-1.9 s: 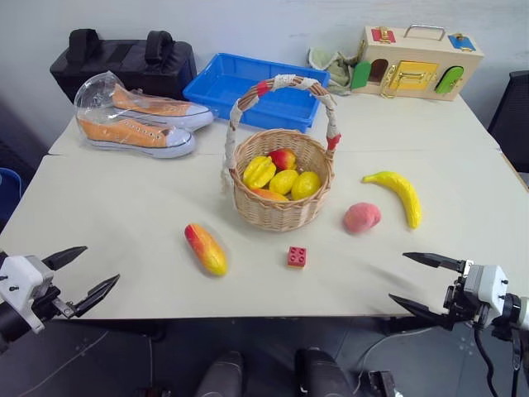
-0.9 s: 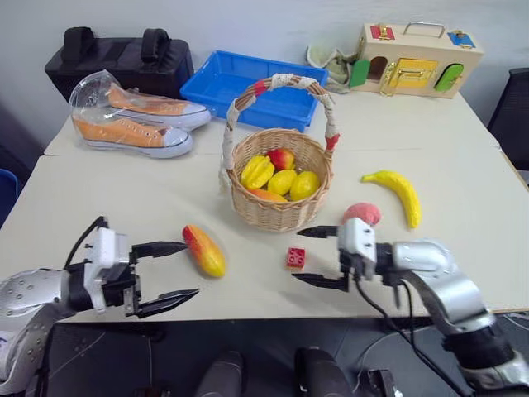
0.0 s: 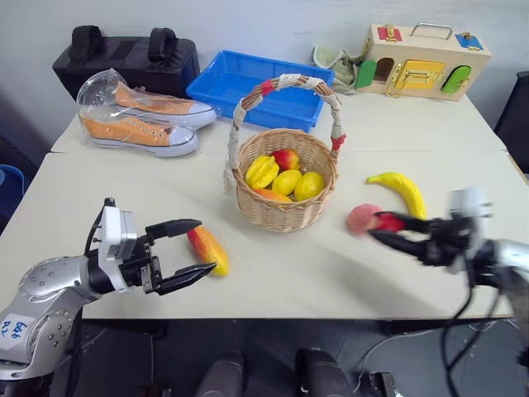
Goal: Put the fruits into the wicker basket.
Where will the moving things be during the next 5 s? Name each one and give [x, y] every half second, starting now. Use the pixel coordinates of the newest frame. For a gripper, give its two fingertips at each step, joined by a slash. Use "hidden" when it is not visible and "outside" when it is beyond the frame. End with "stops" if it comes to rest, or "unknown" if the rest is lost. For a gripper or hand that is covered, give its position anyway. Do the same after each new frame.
red toy brick: [388, 222] [452, 197] [441, 204] [446, 210] [446, 210] [448, 210] [450, 210] [452, 211] [449, 209] [443, 207] [449, 208]
long red-yellow mango: [208, 250] [196, 255] [190, 258] [197, 253] [196, 255] [216, 237] [249, 207] [282, 177] [285, 177] [273, 185] [275, 186]
pink peach: [365, 219] [350, 214] [346, 215] [352, 216] [351, 216] [353, 216] [355, 216] [357, 216] [355, 215] [350, 213] [348, 206]
yellow banana: [403, 193] [387, 186] [382, 186] [388, 189] [387, 188] [389, 189] [391, 189] [393, 189] [390, 188] stops
wicker basket: [284, 170] [267, 170] [261, 172] [270, 171] [268, 171] [270, 172] [273, 171] [276, 171] [273, 170] stops
left gripper: [203, 222]/[217, 264] [220, 205]/[232, 246] [85, 229]/[114, 246] [82, 270]/[114, 280] [170, 244]/[181, 248] [217, 219]/[226, 229] [250, 188]/[261, 208] [283, 156]/[296, 188] [254, 138]/[271, 181] [183, 202]/[195, 244] [172, 208]/[189, 246]
right gripper: [374, 213]/[369, 232] [450, 188]/[433, 194] [421, 182]/[406, 218] [363, 215]/[356, 264] [342, 230]/[338, 280] [349, 223]/[339, 270] [364, 208]/[345, 250] [379, 193]/[350, 230] [400, 204]/[370, 236] [408, 226]/[380, 253] [351, 183]/[330, 207]

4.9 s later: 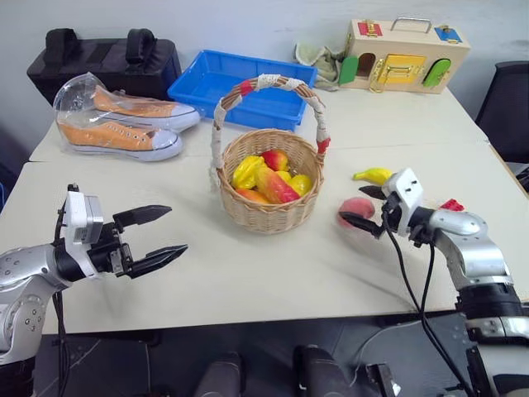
red toy brick: [450, 208] [445, 204] [442, 203] [445, 207] [442, 205] [437, 202] [431, 199] hidden [433, 198] hidden [428, 197]
long red-yellow mango: [276, 186] [270, 184] [270, 182] [277, 182] [277, 182] [272, 182] [267, 183] [268, 182] [257, 181] [268, 189] [262, 188]
pink peach: [356, 213] [318, 178] [296, 160] [293, 161] [281, 155] [277, 154] [272, 154] [272, 154] hidden [297, 166] [290, 166]
yellow banana: [390, 188] [383, 185] [381, 184] [386, 185] [384, 184] [376, 177] [368, 170] [293, 152] [241, 151] [259, 166] [260, 167]
wicker basket: [270, 171] [264, 170] [262, 168] [269, 169] [268, 169] [262, 169] [257, 169] [257, 168] [252, 166] [269, 171] [263, 171]
left gripper: [172, 208]/[188, 246] [175, 206]/[193, 242] [180, 203]/[199, 237] [185, 201]/[203, 235] [182, 201]/[199, 235] [180, 202]/[198, 236] [178, 204]/[197, 237] [179, 205]/[198, 237] [179, 206]/[201, 236] [176, 203]/[198, 232] [162, 193]/[185, 222]
right gripper: [359, 189]/[338, 213] [319, 159]/[297, 185] [295, 140]/[271, 167] [346, 173]/[319, 198] [438, 240]/[407, 258] [408, 207]/[384, 223] [378, 173]/[361, 188] [296, 141]/[284, 154] [245, 138]/[230, 148] [295, 146]/[276, 184] [359, 175]/[327, 199]

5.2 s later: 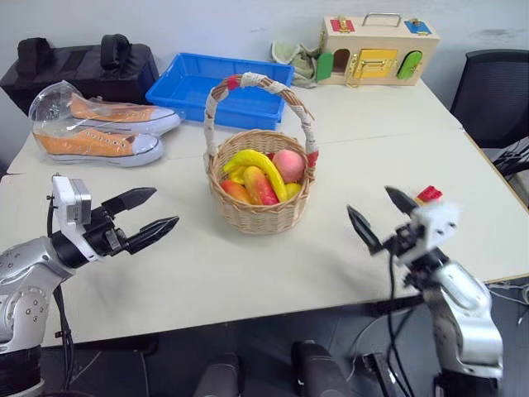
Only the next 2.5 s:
long red-yellow mango: [260, 187] [264, 187] [264, 186] [318, 164] [361, 168] [375, 171]
pink peach: [288, 165] [290, 166] [290, 165] [355, 151] [402, 166] [416, 174]
yellow banana: [260, 168] [263, 168] [264, 168] [323, 145] [372, 152] [388, 156]
wicker basket: [260, 171] [264, 171] [264, 170] [329, 149] [378, 158] [392, 163]
left gripper: [157, 189]/[179, 218] [164, 188]/[186, 216] [160, 186]/[184, 214] [173, 183]/[195, 212] stops
right gripper: [385, 186]/[347, 205] [334, 130]/[292, 150] [317, 153]/[305, 154] [381, 146]/[371, 149] [437, 148]/[408, 149] [465, 140]/[413, 142]

